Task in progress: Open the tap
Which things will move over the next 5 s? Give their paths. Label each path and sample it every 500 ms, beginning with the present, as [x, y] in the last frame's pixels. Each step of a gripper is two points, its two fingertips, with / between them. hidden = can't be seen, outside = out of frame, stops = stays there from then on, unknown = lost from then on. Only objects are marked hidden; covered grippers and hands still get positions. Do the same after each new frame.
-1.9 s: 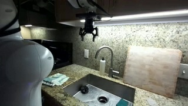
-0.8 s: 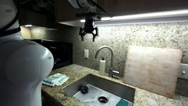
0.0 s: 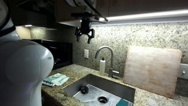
gripper: [88, 44]/[78, 43] [80, 56]/[73, 52] [87, 62]/[80, 57] [93, 64]/[86, 60] [99, 66]/[92, 61] [104, 63]/[96, 60] [106, 59]/[99, 56] [108, 62]/[101, 58] [112, 67]/[104, 62] [121, 67]/[113, 63] [126, 69]/[118, 66]

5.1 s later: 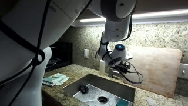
gripper: [126, 69]/[118, 66] [124, 68]/[116, 65] [124, 68]/[115, 65] [120, 67]/[112, 64] [118, 68]/[110, 65] [117, 66]/[110, 63] [117, 65]/[110, 62] [117, 66]/[110, 63] stops

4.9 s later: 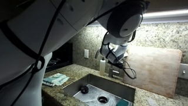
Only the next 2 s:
gripper: [117, 66]/[110, 63] [118, 68]/[111, 65] [121, 67]/[113, 65] stops

